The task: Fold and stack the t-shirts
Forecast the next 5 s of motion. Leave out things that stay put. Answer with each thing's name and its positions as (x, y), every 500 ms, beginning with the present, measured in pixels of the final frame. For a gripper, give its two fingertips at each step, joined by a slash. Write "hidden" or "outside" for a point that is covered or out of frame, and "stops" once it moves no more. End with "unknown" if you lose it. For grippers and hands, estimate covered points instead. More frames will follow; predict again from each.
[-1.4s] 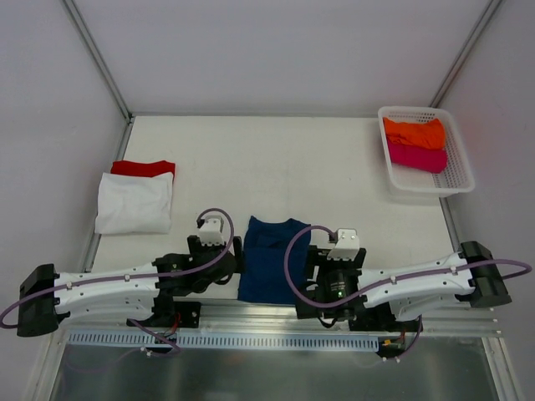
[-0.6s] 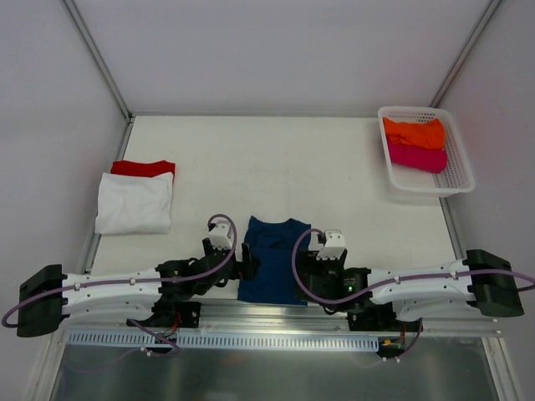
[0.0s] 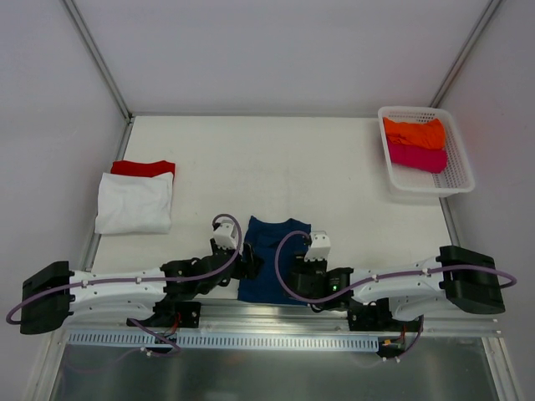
dark blue folded t-shirt: (274, 261) (275, 259) (276, 257) (277, 256) (276, 255) (276, 255) (276, 251) (276, 243) (277, 234) (278, 229) (278, 229)
robot's left gripper: (242, 255)/(263, 259) (249, 258)/(252, 258) (254, 242)/(256, 243) (236, 250)/(257, 254) (246, 252)/(253, 254) (250, 252)/(252, 252) (252, 239)/(253, 239) (247, 230)/(248, 230) (249, 214)/(250, 214) (238, 210)/(257, 210) (229, 191)/(250, 188)
robot's right gripper: (295, 266)/(306, 265) (298, 265)/(299, 265) (299, 253)/(299, 253) (300, 253)/(300, 253) (300, 253)/(300, 253) (300, 253)/(300, 253) (301, 247)/(301, 247) (303, 237)/(304, 237) (306, 223)/(306, 223) (294, 214)/(303, 215) (289, 194)/(312, 194)

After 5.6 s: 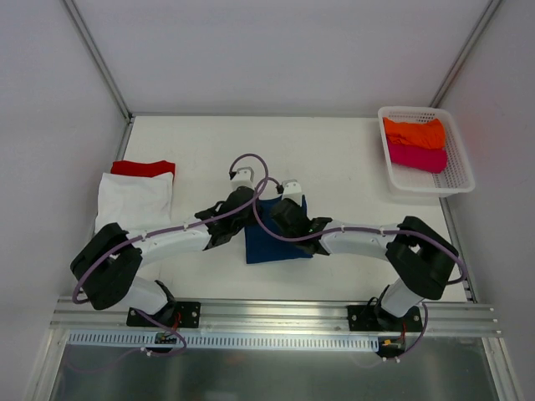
robot's left gripper: (262, 209)/(263, 209) (265, 224)/(266, 224) (262, 227)/(263, 227) (229, 200)/(247, 199) (226, 253)/(250, 254) (244, 253)/(261, 253) (241, 258)/(261, 256) (250, 252)/(270, 251) (243, 255)/(258, 254) (247, 251)/(258, 250) (255, 251)/(255, 251)
robot's right gripper: (284, 220)/(284, 220) (291, 226)/(291, 226) (304, 231)/(304, 231) (313, 214)/(331, 214) (317, 251)/(342, 251) (308, 253)/(331, 255) (304, 248)/(325, 251) (290, 242)/(311, 245) (282, 240)/(301, 242) (277, 241)/(296, 242) (284, 243)/(288, 243)

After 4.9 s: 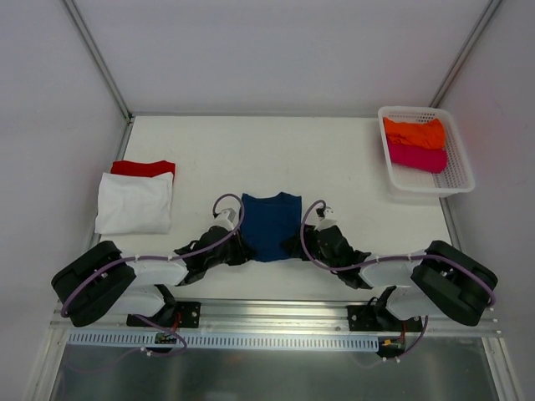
dark blue folded t-shirt: (271, 227) (257, 225) (222, 223) (212, 226) (238, 232) (256, 238) (270, 241) (275, 241) stops
robot's left gripper: (255, 252)/(256, 252) (247, 248)/(248, 248) (224, 227)/(226, 227) (211, 230)/(212, 230) (219, 244)/(220, 244) (210, 253)/(231, 252) (220, 252)/(237, 251) (233, 245)/(246, 244) (240, 245)/(253, 243) (233, 245)/(248, 243) (252, 236)/(263, 233)
robot's right gripper: (281, 243)/(293, 244) (272, 238)/(272, 238) (223, 233)/(223, 233) (214, 240)/(215, 240) (256, 239)/(257, 239) (276, 250)/(277, 250) (293, 250)/(294, 250) (295, 254)/(296, 254) (289, 255)/(293, 254) (292, 250)/(314, 247) (318, 247)/(340, 246)

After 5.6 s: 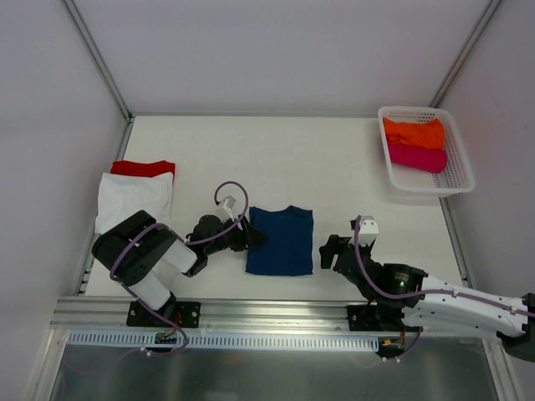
dark blue folded t-shirt: (280, 241) (286, 242) (286, 242) (284, 241) (283, 241) (262, 231) (235, 231) (216, 225) (195, 214) (174, 204) (152, 185)
robot's left gripper: (259, 238)/(268, 236) (265, 238)/(272, 237) (265, 239)/(272, 238) (265, 240)/(271, 239) (266, 242)/(268, 242) (257, 230)/(258, 230) (231, 221)/(232, 221) (209, 217)/(211, 217) (186, 203)/(187, 203) (158, 192)/(159, 192) (129, 171)/(130, 170)
robot's right gripper: (321, 248)/(345, 247) (312, 250)/(337, 249) (307, 252)/(330, 253) (297, 243)/(319, 245) (297, 245)/(306, 245) (273, 235)/(275, 235) (243, 232)/(244, 232) (225, 224)/(226, 223) (207, 214)/(209, 213) (179, 208)/(181, 207) (158, 191)/(160, 190)

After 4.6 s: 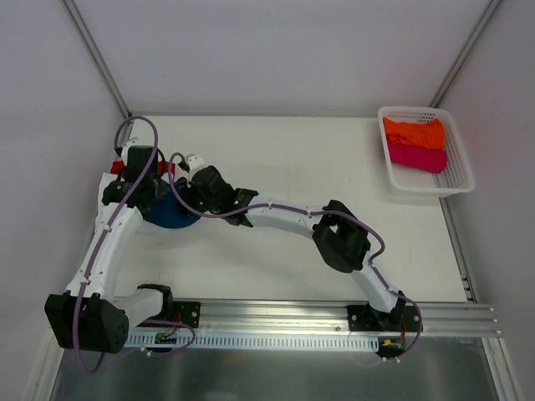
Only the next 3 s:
dark blue folded t-shirt: (171, 203) (149, 183) (147, 198) (141, 189) (139, 185) (140, 210) (140, 225)
robot's left gripper: (154, 191)/(156, 190) (125, 168)/(126, 167) (127, 187)/(128, 186) (118, 187)/(119, 186) (105, 155)/(106, 154) (104, 192)/(105, 192) (59, 189)/(80, 163)
robot's right gripper: (178, 207)/(179, 206) (153, 188)/(155, 187) (158, 206)/(160, 205) (155, 207)/(157, 206) (153, 173)/(154, 172) (153, 212)/(155, 211) (164, 240)/(181, 225)

